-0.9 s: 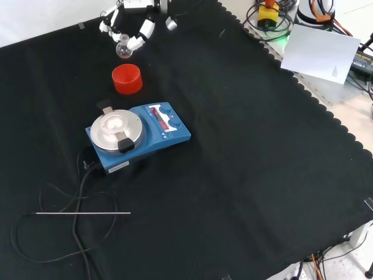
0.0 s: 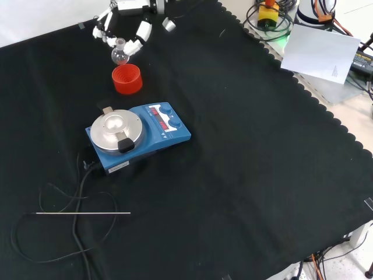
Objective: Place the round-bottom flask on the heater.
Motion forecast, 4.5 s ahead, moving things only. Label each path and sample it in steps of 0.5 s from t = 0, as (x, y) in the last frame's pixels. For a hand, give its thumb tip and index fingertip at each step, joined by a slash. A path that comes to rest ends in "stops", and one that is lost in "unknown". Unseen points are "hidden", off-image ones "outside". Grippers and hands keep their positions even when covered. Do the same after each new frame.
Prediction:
clear glass round-bottom flask: (121, 54) (115, 74) (109, 94) (109, 106) (113, 112) (114, 115) (114, 117) stops
white robot hand: (126, 51)/(115, 43) (120, 69)/(109, 64) (115, 88)/(103, 84) (115, 100)/(103, 96) (119, 106)/(106, 102) (120, 108)/(107, 105) (120, 111)/(108, 108) (120, 112)/(107, 109) (117, 109)/(99, 107) (119, 106)/(94, 104)

